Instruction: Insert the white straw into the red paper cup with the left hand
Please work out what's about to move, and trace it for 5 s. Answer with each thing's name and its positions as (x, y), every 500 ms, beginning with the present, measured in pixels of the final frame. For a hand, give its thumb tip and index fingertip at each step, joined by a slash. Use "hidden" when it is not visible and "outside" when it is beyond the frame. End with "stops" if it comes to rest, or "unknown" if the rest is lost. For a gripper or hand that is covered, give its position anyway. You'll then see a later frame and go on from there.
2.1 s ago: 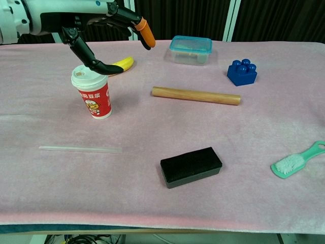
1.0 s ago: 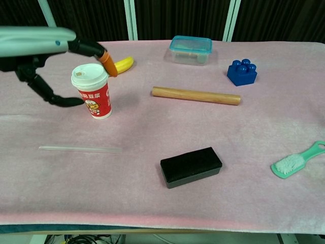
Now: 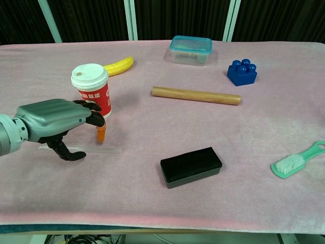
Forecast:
translucent white straw: (80, 149) (79, 149) (81, 148) (82, 147) (88, 145) (99, 141) (125, 128) (180, 102) (160, 18) (110, 4) (76, 8)
five-fingered robot hand: (85, 154)/(101, 141) (95, 155)/(106, 146) (100, 156)/(106, 151) (100, 157)/(107, 152) (106, 156)/(112, 151) (116, 154)/(121, 150) (151, 134)/(156, 129) (191, 97)/(194, 90) outside outside outside

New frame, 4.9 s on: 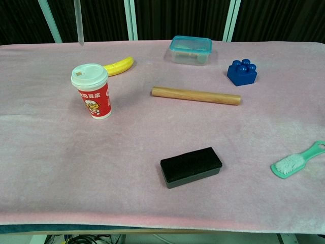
translucent white straw: (77, 5) (70, 23) (64, 27) (67, 32) (64, 27) (68, 30) (71, 34) (72, 39) (73, 48) (77, 62) (80, 71)
five-fingered robot hand: outside (64, 0)/(69, 0) (54, 0)/(59, 0) (57, 0)/(62, 0) (55, 0)/(60, 0) (59, 0)/(64, 0) (64, 1)/(68, 0) (65, 7)/(70, 2) (67, 22)/(71, 16) (70, 40)/(74, 34) (72, 49)/(78, 45)

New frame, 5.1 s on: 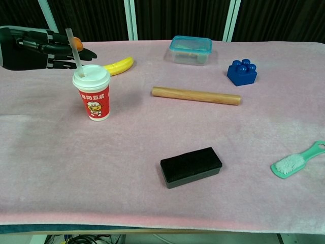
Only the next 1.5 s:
translucent white straw: (81, 73) (78, 81) stops
five-fingered robot hand: (73, 50)/(79, 47) (68, 51)/(87, 44) (46, 55)/(73, 38) (0, 53)/(21, 35)

